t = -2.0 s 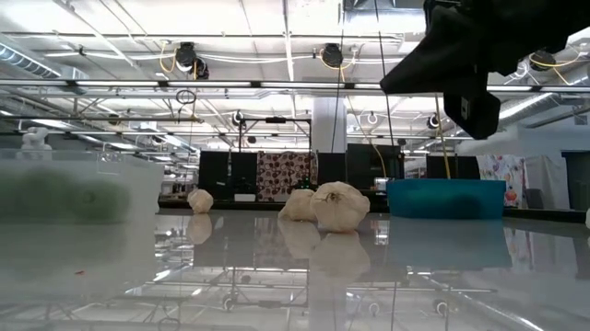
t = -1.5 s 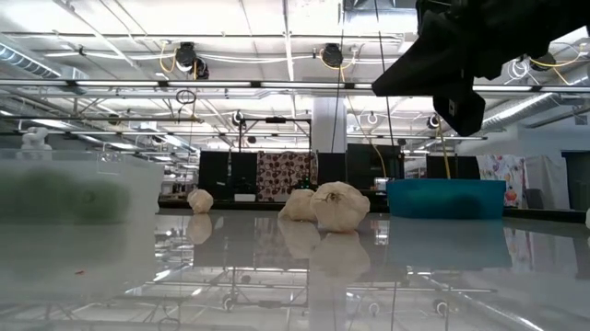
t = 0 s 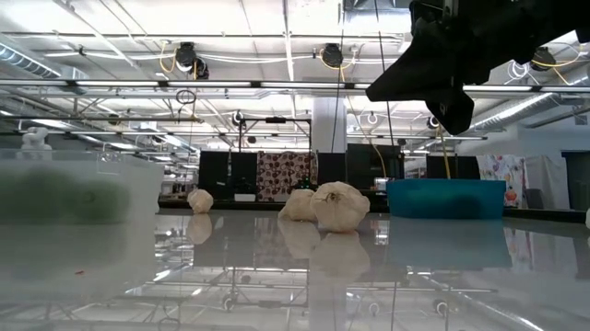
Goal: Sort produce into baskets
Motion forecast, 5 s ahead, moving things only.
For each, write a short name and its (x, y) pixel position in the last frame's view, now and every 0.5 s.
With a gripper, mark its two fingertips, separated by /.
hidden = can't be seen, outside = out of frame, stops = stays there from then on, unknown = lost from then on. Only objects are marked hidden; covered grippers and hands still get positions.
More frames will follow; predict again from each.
yellow lemon: hidden hidden hidden (259, 62) (343, 95) (418, 134) (430, 153) (428, 166) (436, 176) stops
robot's left gripper: outside outside outside (165, 74)/(164, 56) (368, 112)/(379, 100) (441, 137)/(456, 125) (428, 149)/(443, 141) (426, 155)/(443, 146) (409, 124)/(428, 110) (335, 63)/(345, 48) (252, 56)/(260, 41)
robot's right gripper: (369, 97)/(369, 97) (369, 98)/(369, 98) (371, 99)/(371, 99) (370, 98)/(370, 98) (424, 44)/(424, 44) (464, 47)/(464, 47) (462, 46)/(462, 46) (461, 44)/(461, 44) (461, 43)/(461, 43) (434, 23)/(434, 23) (378, 43)/(378, 43)

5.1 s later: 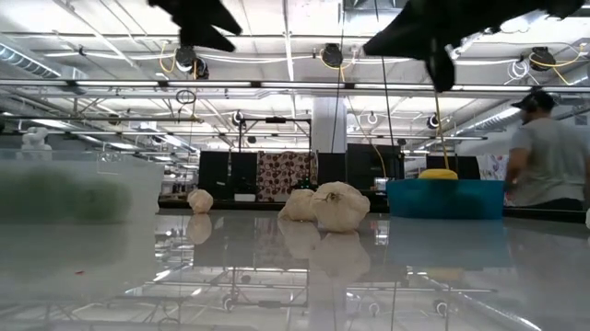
garlic bulb: (301, 205) (301, 205) (301, 205) (301, 205) (301, 205) (301, 205) (302, 205) (301, 192) (382, 138) (583, 92) hidden
robot's left gripper: (237, 51)/(244, 35) (229, 27)/(225, 1) (228, 55)/(222, 38) (225, 76)/(219, 60) (217, 99)/(209, 86) (216, 100)/(209, 87) (215, 101)/(209, 87) (215, 103)/(208, 89) (208, 114)/(200, 101) (213, 106)/(205, 90) (224, 91)/(212, 71)
robot's right gripper: (364, 52)/(364, 52) (311, 110)/(313, 112) (269, 129)/(286, 137) (264, 142)/(289, 151) (268, 177)/(294, 180) (278, 209)/(307, 208) (290, 220)/(314, 217) (299, 204)/(311, 202) (389, 146)/(398, 148) outside outside

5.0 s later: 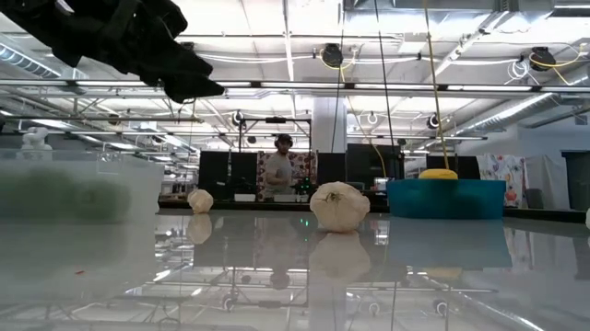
robot's left gripper: (224, 91)/(212, 71) (228, 96)/(215, 76) (219, 112)/(205, 96) (202, 110)/(200, 103) (202, 109)/(200, 101) (200, 113)/(196, 106) stops
robot's right gripper: outside outside outside (437, 77)/(492, 87) (317, 169)/(370, 176) (113, 73)/(180, 115) outside outside outside outside outside

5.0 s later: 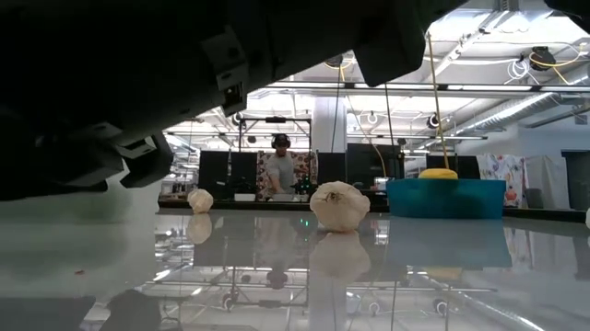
garlic bulb: hidden hidden hidden hidden hidden (83, 141) (271, 74) (422, 20) hidden hidden hidden
robot's left gripper: (199, 115)/(194, 107) (199, 115)/(194, 107) (198, 116)/(193, 108) (198, 115)/(194, 107) (201, 111)/(197, 102) (203, 107)/(199, 97) (225, 97)/(216, 81) (247, 95)/(233, 74) (250, 97)/(237, 75) (252, 93)/(240, 66) (253, 57)/(235, 17)
robot's right gripper: outside outside outside outside outside/(18, 155) outside/(25, 161) (193, 52)/(222, 79) (456, 7)/(463, 27) outside outside outside

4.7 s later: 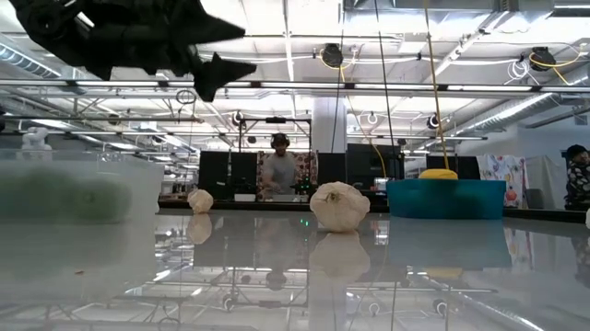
white egg: (588, 219) (588, 219) (588, 219) (588, 219) (588, 219) (585, 163) (583, 63) hidden hidden hidden hidden
robot's left gripper: (256, 69)/(244, 35) (248, 51)/(226, 7) (247, 60)/(228, 19) (246, 74)/(229, 38) (246, 73)/(229, 38) (245, 76)/(228, 41) (244, 78)/(227, 43) (244, 80)/(226, 45) (242, 83)/(225, 49) (232, 117)/(222, 94) (214, 156)/(223, 145)
robot's right gripper: outside outside outside outside outside outside outside outside outside outside (362, 52)/(374, 59)

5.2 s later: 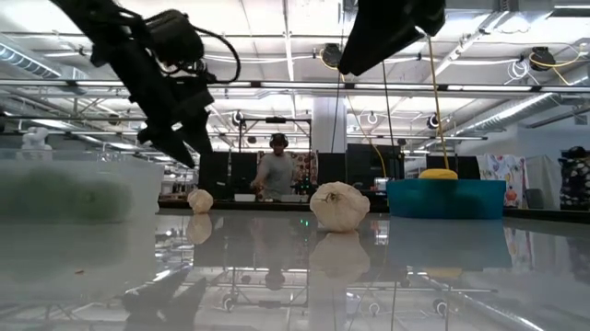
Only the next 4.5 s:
white egg: hidden hidden hidden hidden hidden (225, 120) (270, 60) hidden hidden hidden
robot's left gripper: (195, 168)/(212, 162) (145, 183)/(162, 185) (142, 195)/(159, 197) (145, 199)/(153, 200) (147, 207)/(151, 208) (212, 160)/(212, 160) (269, 41)/(268, 38) outside outside outside
robot's right gripper: (344, 72)/(354, 74) (291, 104)/(303, 107) (284, 95)/(297, 100) (284, 94)/(298, 100) (286, 91)/(299, 98) (295, 88)/(308, 102) outside outside outside outside

